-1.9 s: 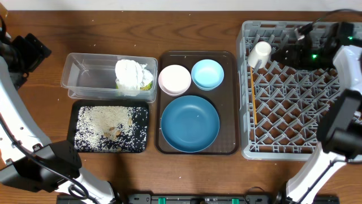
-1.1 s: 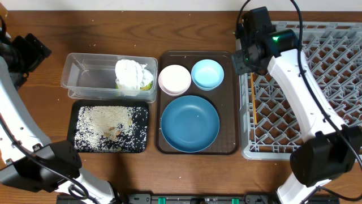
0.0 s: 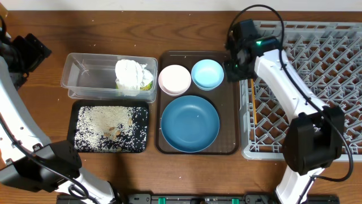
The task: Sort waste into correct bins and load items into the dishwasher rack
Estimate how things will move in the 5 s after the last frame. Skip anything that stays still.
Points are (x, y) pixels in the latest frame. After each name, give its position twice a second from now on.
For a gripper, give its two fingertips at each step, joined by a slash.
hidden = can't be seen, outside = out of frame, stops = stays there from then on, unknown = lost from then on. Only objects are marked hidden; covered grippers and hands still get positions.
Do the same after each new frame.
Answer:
robot's right gripper: (228, 76)/(237, 74) (238, 69)/(248, 68) (242, 74)/(246, 74) (245, 76)/(245, 76) (245, 76)/(245, 76) (241, 77)/(247, 76) (222, 72)/(229, 70) (198, 76)/(205, 72) (196, 81)/(202, 78) (196, 89)/(202, 84) (200, 89)/(202, 87)

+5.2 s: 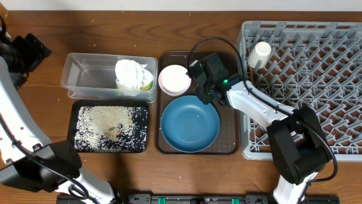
light blue bowl: (208, 75) (227, 69) (248, 69) (253, 71) (256, 74) (258, 77) (261, 77) (266, 73) (265, 66) (261, 66) (257, 68)
robot's right gripper: (201, 88)/(201, 88) (211, 71)/(211, 71) (252, 67)/(252, 67) (257, 67)/(257, 67) (270, 70)/(270, 70) (268, 74)/(268, 74) (268, 74)/(268, 74) (273, 68)/(273, 68) (270, 58)/(270, 58) (268, 59)/(268, 59) (261, 60)/(261, 60)

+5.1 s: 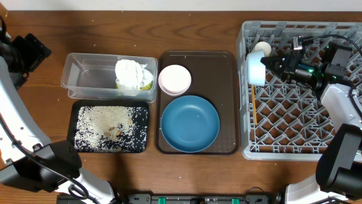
light blue bowl: (256, 68) (256, 66) (256, 65) (259, 72) (262, 79) (265, 85) (265, 85) (265, 85) (265, 85) hidden (265, 85)
robot's right gripper: (261, 60)/(261, 60) (259, 66)/(259, 66) (264, 57)/(264, 57) (273, 71)/(273, 71) (288, 74)/(286, 77) (301, 62)/(298, 65) (285, 28)/(284, 37) (252, 62)/(268, 64) (256, 84)/(272, 83) (211, 86)/(220, 83) (166, 93)/(174, 85)

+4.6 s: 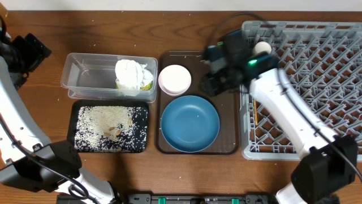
pink bowl: (175, 80) (175, 80) (175, 80) (175, 80) (175, 82) (183, 77) (192, 73) (230, 80) (259, 105) (261, 116) (263, 112)
robot's right gripper: (197, 87)/(206, 83) (164, 95)/(172, 87) (164, 99)/(171, 91) (166, 100)/(172, 92) (168, 100)/(172, 94) (170, 96)/(170, 96) (177, 90)/(177, 90) (228, 83)/(228, 83) (260, 104)/(260, 104) (264, 114)/(264, 114) (272, 107)/(272, 107)

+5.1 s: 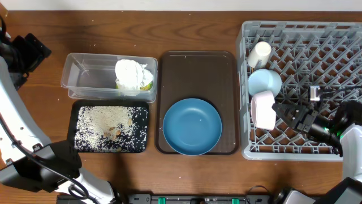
pink bowl: (264, 111) (263, 113) (264, 117) (268, 127) (268, 131) (268, 131) (268, 131) (267, 127) (266, 122) (265, 118) (265, 118)
robot's right gripper: (273, 106)/(273, 106) (268, 112)/(268, 112) (275, 113)/(275, 113) (294, 113)/(296, 118) (304, 100)/(313, 110) (265, 114)/(281, 118) (270, 143)/(270, 143) (271, 151)/(271, 151) (273, 136)/(277, 137) (274, 118)/(278, 119) (263, 84)/(270, 85)

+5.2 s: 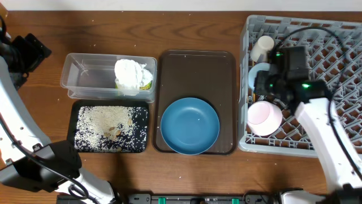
robot's right gripper: (254, 80)/(263, 81) (245, 82)/(253, 83) (243, 88)/(247, 87) (245, 92)/(245, 92) (244, 94)/(244, 94) (241, 96)/(243, 95) (227, 86)/(235, 85) (178, 113)/(188, 107) (156, 142)/(165, 131) (164, 149)/(171, 141) (169, 152)/(173, 146)

